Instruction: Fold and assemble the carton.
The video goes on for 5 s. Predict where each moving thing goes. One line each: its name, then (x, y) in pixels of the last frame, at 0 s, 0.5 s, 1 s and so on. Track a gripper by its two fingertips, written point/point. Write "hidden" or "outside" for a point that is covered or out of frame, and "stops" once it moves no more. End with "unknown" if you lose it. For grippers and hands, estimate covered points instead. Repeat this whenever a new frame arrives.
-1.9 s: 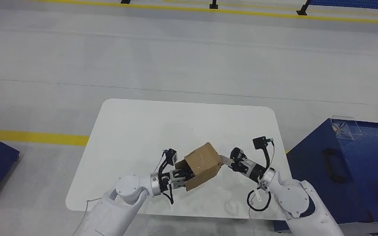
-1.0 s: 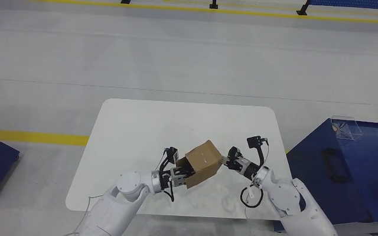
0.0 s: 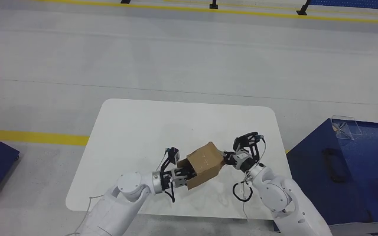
robot's left gripper: (207, 171)/(207, 171) (207, 170)/(207, 170) (206, 172)/(206, 171) (206, 170)/(206, 170) (205, 172)/(205, 172) (207, 174)/(207, 174) (208, 176)/(208, 175) stops
robot's right gripper: (211, 150)/(235, 141) (203, 158)/(227, 146) (225, 144)/(245, 142) (213, 163)/(228, 161) (217, 158)/(226, 158) (216, 158)/(226, 157) (214, 159)/(225, 158) (213, 161)/(226, 158) (215, 156)/(226, 155) (211, 164)/(223, 163) (253, 135)/(252, 140)

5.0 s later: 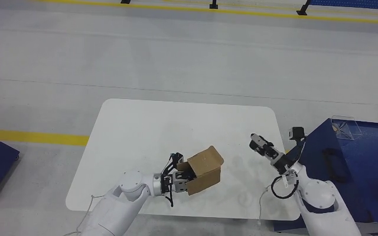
brown cardboard carton: (202, 169) (202, 169) (217, 163) (208, 162) (203, 165) (197, 169) (192, 172) stops
robot's left gripper: (209, 178)/(209, 178) (210, 178)/(210, 178) (226, 174)/(226, 174) (221, 171)/(221, 170) (202, 184)/(202, 183) (208, 181)/(199, 173) (222, 190)/(215, 149) (223, 192)/(217, 151) (193, 193)/(199, 156) (173, 206)/(185, 173) (174, 204)/(186, 171)
robot's right gripper: (253, 135)/(252, 140) (270, 130)/(266, 135) (270, 130)/(266, 135) (270, 130)/(266, 135) (270, 130)/(266, 135) (270, 130)/(266, 135) (270, 130)/(266, 135) (270, 130)/(266, 135) (245, 139)/(254, 143) (213, 153)/(236, 152) (198, 163)/(223, 157)

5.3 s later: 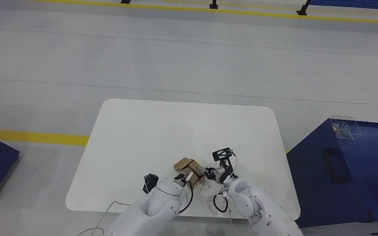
brown cardboard carton: (191, 172) (191, 172) (191, 172) (194, 170) (192, 169) (187, 165) (187, 165) (187, 165) (187, 165) (186, 165) (184, 163)
robot's left gripper: (174, 202)/(186, 170) (181, 203)/(193, 171) (183, 200)/(187, 165) (188, 202)/(194, 166) (189, 196)/(192, 161) (192, 199)/(196, 164) (186, 178)/(178, 151) (183, 180)/(170, 156) (179, 176)/(162, 159) (173, 173)/(158, 155) (162, 165)/(147, 151)
robot's right gripper: (195, 168)/(221, 160) (197, 164)/(223, 156) (196, 168)/(222, 158) (206, 163)/(231, 152) (205, 173)/(229, 161) (198, 155)/(224, 150) (203, 143)/(225, 145) (198, 145)/(226, 140) (187, 153)/(216, 141) (186, 156)/(214, 143) (184, 160)/(212, 145)

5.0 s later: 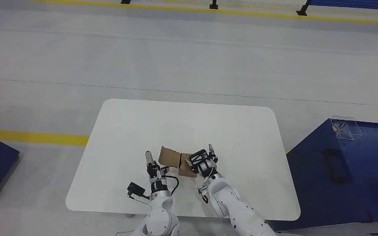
brown cardboard carton: (184, 163) (190, 162) (191, 161) (191, 160) (193, 161) (200, 163) stops
robot's left gripper: (162, 165)/(147, 151) (172, 161)/(161, 146) (179, 160)/(171, 143) (177, 156)/(165, 147) (178, 157)/(176, 136) (189, 171)/(188, 150) (189, 174)/(185, 151) (185, 168)/(194, 154) (193, 168)/(200, 159) stops
robot's right gripper: (184, 160)/(212, 145) (188, 156)/(216, 143) (206, 147)/(235, 140) (208, 151)/(237, 144) (208, 151)/(236, 145) (215, 149)/(243, 146) (216, 147)/(244, 145) (216, 146)/(246, 143) (216, 148)/(245, 143) (209, 152)/(236, 144) (207, 154)/(234, 145)

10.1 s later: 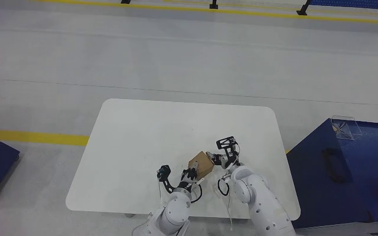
brown cardboard carton: (201, 165) (201, 165) (201, 165) (201, 165) (202, 166) (206, 166) (210, 167) (210, 170) (206, 174) stops
robot's left gripper: (189, 171)/(196, 161) (189, 171)/(196, 161) (185, 171)/(195, 157) (177, 164)/(196, 155) (181, 159)/(209, 178) (181, 160)/(207, 180) (192, 164)/(204, 174) (193, 170)/(206, 169) (174, 169)/(199, 160) (194, 166)/(217, 176) (209, 174)/(209, 174)
robot's right gripper: (205, 153)/(232, 145) (205, 153)/(231, 144) (204, 155)/(230, 146) (213, 149)/(240, 144) (207, 151)/(233, 142) (199, 152)/(225, 141) (209, 150)/(235, 143) (232, 140)/(259, 141) (229, 143)/(257, 143) stops

